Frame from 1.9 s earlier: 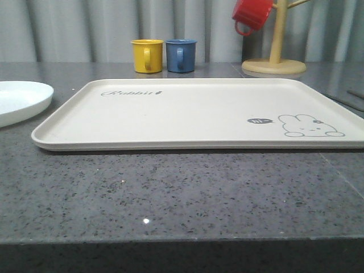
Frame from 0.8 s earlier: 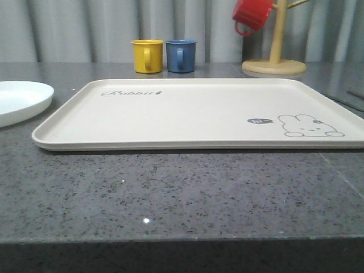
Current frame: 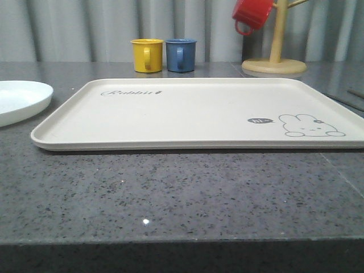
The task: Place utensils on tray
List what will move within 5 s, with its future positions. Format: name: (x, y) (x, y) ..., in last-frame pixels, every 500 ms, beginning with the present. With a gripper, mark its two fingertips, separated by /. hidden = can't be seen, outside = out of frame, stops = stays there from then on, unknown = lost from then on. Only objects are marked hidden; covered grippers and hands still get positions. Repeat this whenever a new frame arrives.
white plate: (6, 102) (6, 102) (6, 102) (6, 102) (6, 102) (6, 102) (6, 102) (19, 81) (43, 42) (80, 19) (142, 89)
robot's left gripper: outside outside outside outside outside outside/(13, 78) outside/(17, 114) (6, 113)/(12, 116) (21, 67)/(22, 68) (131, 6)/(131, 7) (176, 88)/(176, 89)

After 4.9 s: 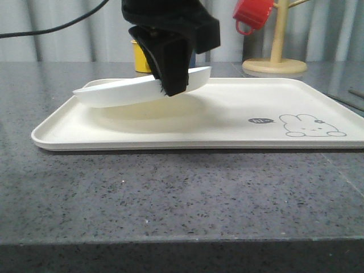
white plate: (142, 88) (141, 99) (140, 106) stops
robot's left gripper: (175, 82)/(176, 82) (172, 108)/(175, 111) (176, 49)/(191, 58) outside outside outside outside outside stops
robot's right gripper: outside outside outside outside outside outside outside outside outside outside (360, 91)/outside

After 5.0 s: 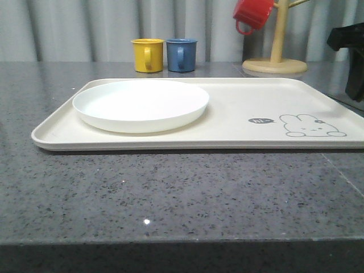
metal fork: (351, 106) (351, 106) (335, 81) (319, 56) (258, 86) (235, 108) (233, 111) stops
robot's right gripper: (359, 93)/outside (354, 111)/outside outside (328, 45)/(333, 45) (243, 75)/(247, 75) (229, 103)/(233, 103) (218, 101)/(239, 103) (303, 35)/(332, 35) outside outside outside

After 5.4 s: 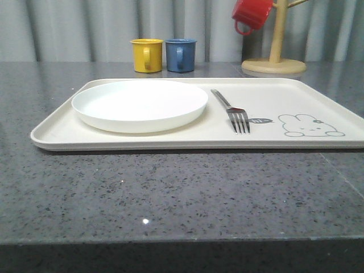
metal chopsticks: hidden (335, 66) (273, 110) (272, 111) stops
robot's right gripper: outside (330, 67)/(342, 67) (273, 108)/(284, 109) (272, 109)/(284, 110) (273, 104)/(298, 105) outside outside outside outside outside (329, 74)/(334, 74)

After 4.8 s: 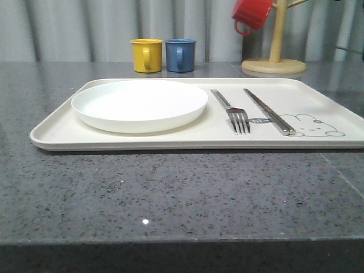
metal spoon: (357, 53) (342, 76) (327, 100) (317, 114) stops
robot's right gripper: outside (313, 98)/(318, 99) (311, 106)/(316, 106) (300, 97)/(325, 98) outside outside outside outside stops

